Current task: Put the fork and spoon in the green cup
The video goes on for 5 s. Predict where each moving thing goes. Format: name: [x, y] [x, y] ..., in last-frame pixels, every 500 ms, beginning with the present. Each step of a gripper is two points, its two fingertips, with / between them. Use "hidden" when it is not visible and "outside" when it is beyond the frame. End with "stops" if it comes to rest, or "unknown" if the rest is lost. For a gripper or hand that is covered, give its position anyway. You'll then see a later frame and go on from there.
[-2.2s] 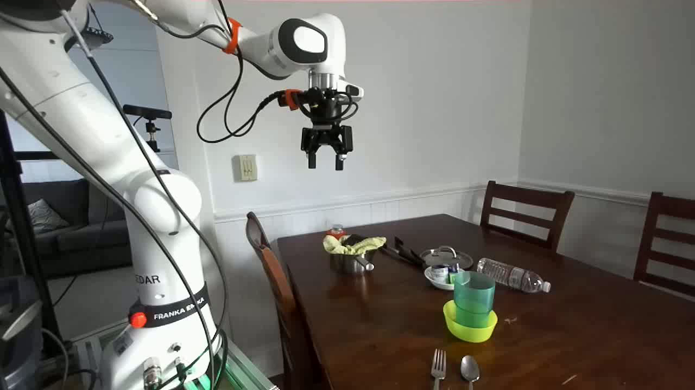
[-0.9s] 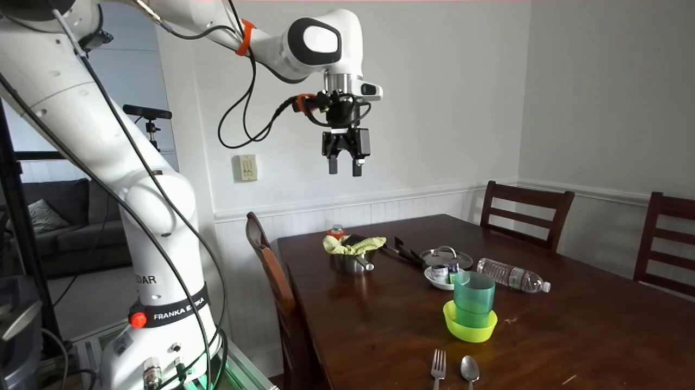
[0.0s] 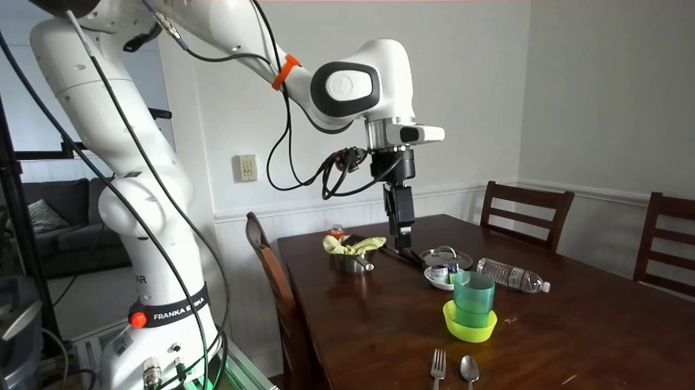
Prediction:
gripper: [407, 245]/[398, 235] [407, 248]/[398, 237] [402, 286]/[397, 271] [420, 327]/[413, 310] [434, 349]/[424, 333] [441, 357]/[428, 342] [447, 363]/[433, 348] [447, 367]/[434, 353] [445, 363]/[439, 357] [450, 363]/[449, 361] [457, 357]/[456, 355]

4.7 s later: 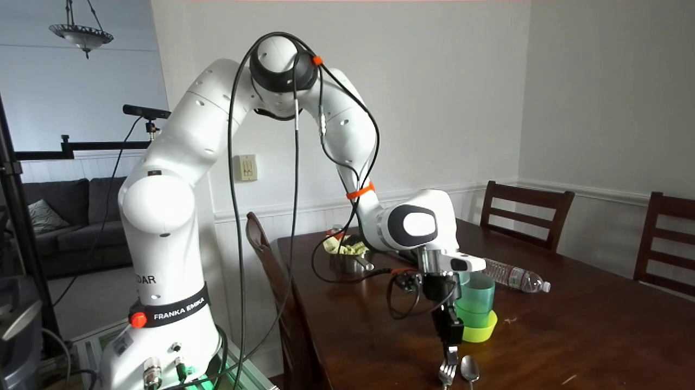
gripper: [453, 363]/[451, 361] [459, 350]/[458, 349] [462, 327]/[461, 326] [456, 334]/[451, 329] [449, 367]/[428, 348] [451, 378]/[423, 353] [454, 380]/[426, 355] [467, 380]/[441, 354] [476, 387]/[446, 362] [479, 388]/[445, 364] outside/[437, 363]

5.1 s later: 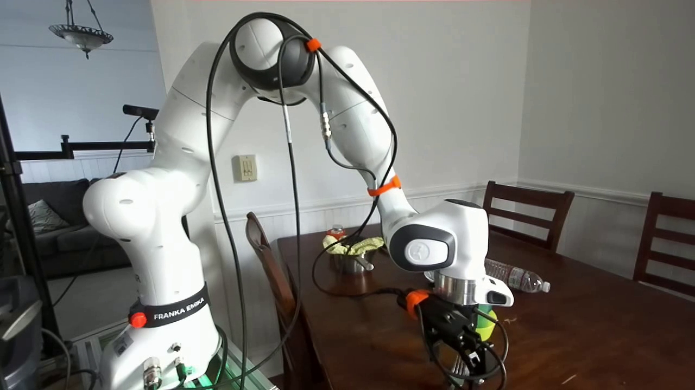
gripper: [472, 389]/[436, 362] [467, 388]/[432, 363] [460, 386]/[437, 370] [457, 383]/[444, 374] [458, 381]/[445, 373] [462, 366]/[449, 358] [467, 327]/[454, 322] [463, 341]/[434, 329] [467, 380]/[426, 359] [463, 387]/[437, 374] [450, 380]/[445, 377]

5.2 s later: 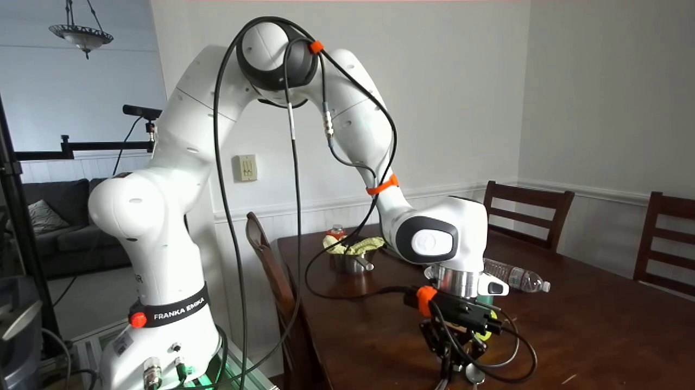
metal fork: [446, 377] [447, 371] [448, 347] [449, 320] [453, 298] [458, 284] [472, 271] [478, 271] [478, 281] [475, 288] [475, 292]
gripper: [451, 379]/[446, 377] [456, 368]/[451, 366] [457, 338]/[453, 337] [462, 307]/[458, 306] [463, 289]/[458, 288] [469, 273]/[465, 273] [485, 254]/[480, 254] [491, 243]/[487, 243] [486, 261]/[482, 260] [483, 271]/[479, 271] [484, 275]/[475, 274]

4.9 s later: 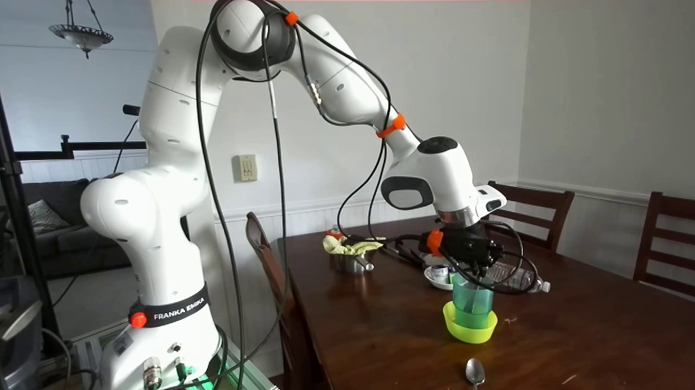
metal fork: [475, 292] [475, 291] [463, 290] [450, 289] [438, 287] [457, 292] [474, 296] stops
gripper: [483, 275]/[477, 274] [489, 276]/[463, 272] [490, 283]/[453, 276] [500, 301]/[461, 290] [501, 300]/[463, 288] [513, 320]/[474, 305] [525, 319]/[488, 301] [517, 307]/[482, 292] [511, 284]/[477, 272] [510, 275]/[473, 264] [502, 288]/[455, 278]

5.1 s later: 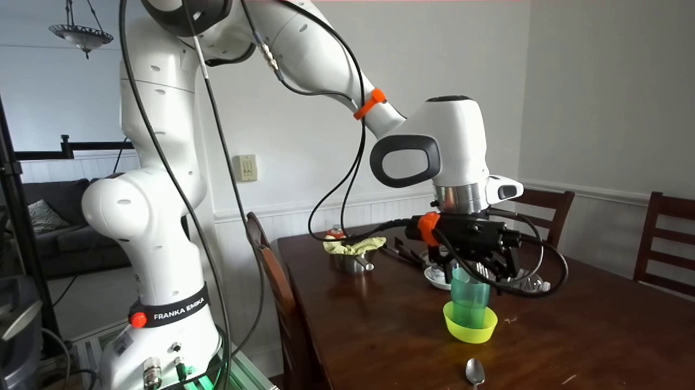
metal spoon: [475, 379] [475, 379] [475, 379] [475, 379] [475, 379] [475, 380] [479, 375] [488, 362] [482, 325] [476, 289] [471, 258]
gripper: [500, 293]/[452, 283] [494, 313]/[444, 300] [493, 344]/[443, 325] [496, 383]/[447, 358] outside/[454, 373] [478, 389]/[466, 383] [474, 386]/[471, 384] [492, 361]/[489, 360] [499, 313]/[495, 313] [486, 272]/[483, 271] [467, 251]/[464, 251]

